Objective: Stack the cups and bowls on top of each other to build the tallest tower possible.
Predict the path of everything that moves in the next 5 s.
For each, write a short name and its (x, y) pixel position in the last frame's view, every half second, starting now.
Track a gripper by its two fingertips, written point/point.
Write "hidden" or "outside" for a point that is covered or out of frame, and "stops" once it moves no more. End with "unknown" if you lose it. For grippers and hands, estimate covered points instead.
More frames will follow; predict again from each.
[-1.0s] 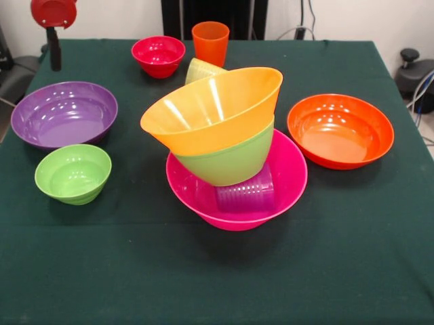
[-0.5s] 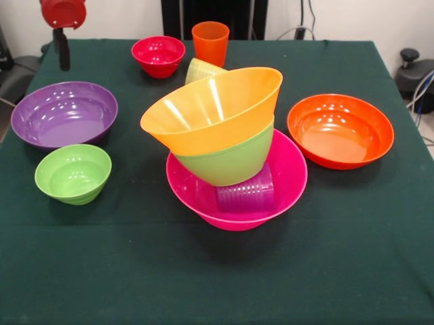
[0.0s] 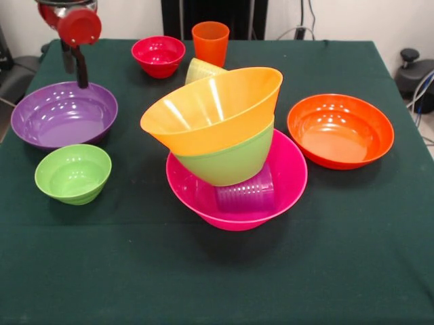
red robot gripper with black fingers: (70, 72)/(83, 87) (81, 82)/(111, 91) (93, 83)/(124, 90) (105, 89)/(138, 96) (115, 97)/(147, 104) (112, 99)/(143, 107) (95, 97)/(124, 104) (84, 97)/(112, 105) (89, 104)/(116, 111) (91, 105)/(119, 113) (90, 111)/(119, 119)

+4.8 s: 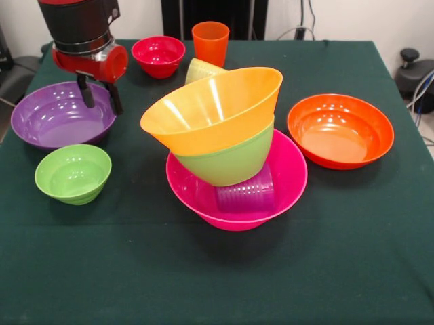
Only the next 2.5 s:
red robot gripper with black fingers: (90, 106)/(119, 114) (91, 118)/(120, 126) (97, 125)/(127, 132) (100, 126)/(130, 133) (96, 127)/(127, 134) (92, 126)/(122, 133)

